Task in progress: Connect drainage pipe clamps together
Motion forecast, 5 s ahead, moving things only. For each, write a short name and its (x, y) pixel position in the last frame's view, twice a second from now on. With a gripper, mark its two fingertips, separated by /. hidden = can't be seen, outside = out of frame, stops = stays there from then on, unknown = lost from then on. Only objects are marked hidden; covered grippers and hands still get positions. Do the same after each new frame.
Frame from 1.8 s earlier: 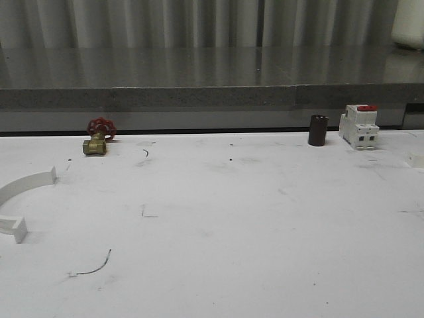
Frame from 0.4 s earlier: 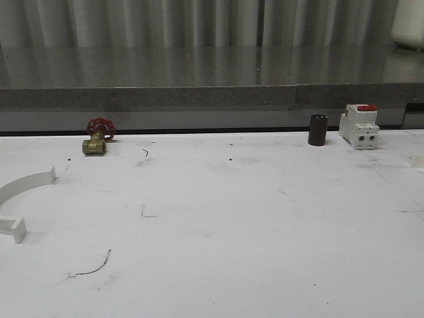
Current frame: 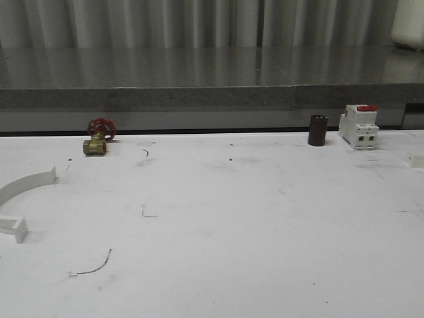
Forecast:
white half-ring pipe clamp: (20, 203) (20, 203) (20, 203) (20, 203) (20, 203) (20, 203) (23, 205) (42, 189) (118, 154) (141, 181) (147, 185)
robot's left gripper: outside outside outside outside outside outside/(6, 186) outside/(10, 195) outside/(7, 190) (93, 139)/(105, 137) (120, 173)/(131, 171) (127, 177)/(140, 175)

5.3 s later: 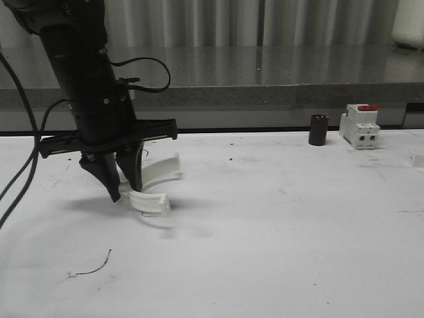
white half-ring pipe clamp: (150, 185) (150, 191) (151, 197) (152, 200) stops
robot's left gripper: (127, 178)/(141, 176) (129, 185)/(142, 183) (123, 185)/(159, 180) (104, 112)/(132, 112) outside outside outside outside stops

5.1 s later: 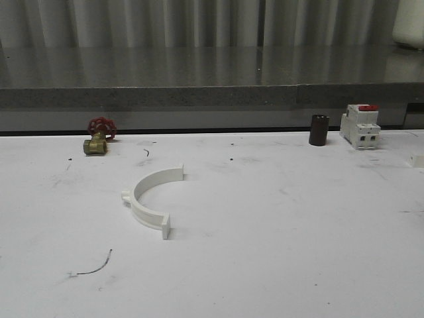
white half-ring pipe clamp: (417, 160) (417, 160) (417, 160) (417, 160) (417, 160) (416, 160) (415, 138) (367, 135) (273, 166) (217, 188) (205, 196)
robot's right gripper: outside outside outside outside outside outside outside (422, 142)/outside (283, 161)/(301, 164) (228, 190)/(245, 194) (222, 193)/(238, 196)

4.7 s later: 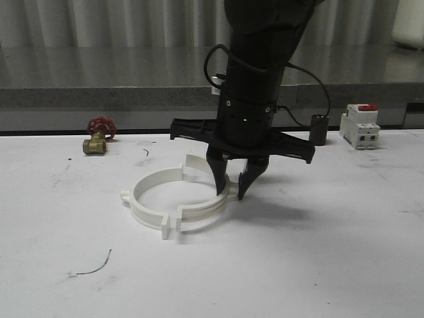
white half-ring pipe clamp: (207, 192) (205, 199) (201, 196) (200, 197) stops
robot's right gripper: (222, 192)/(239, 195) (221, 200)/(238, 203) (217, 199)/(234, 203) (217, 198)/(233, 202) (216, 198)/(232, 202) (214, 197)/(235, 203) (210, 195)/(237, 203) (204, 182)/(239, 192) (225, 122)/(230, 123) (320, 52)/(320, 52) outside

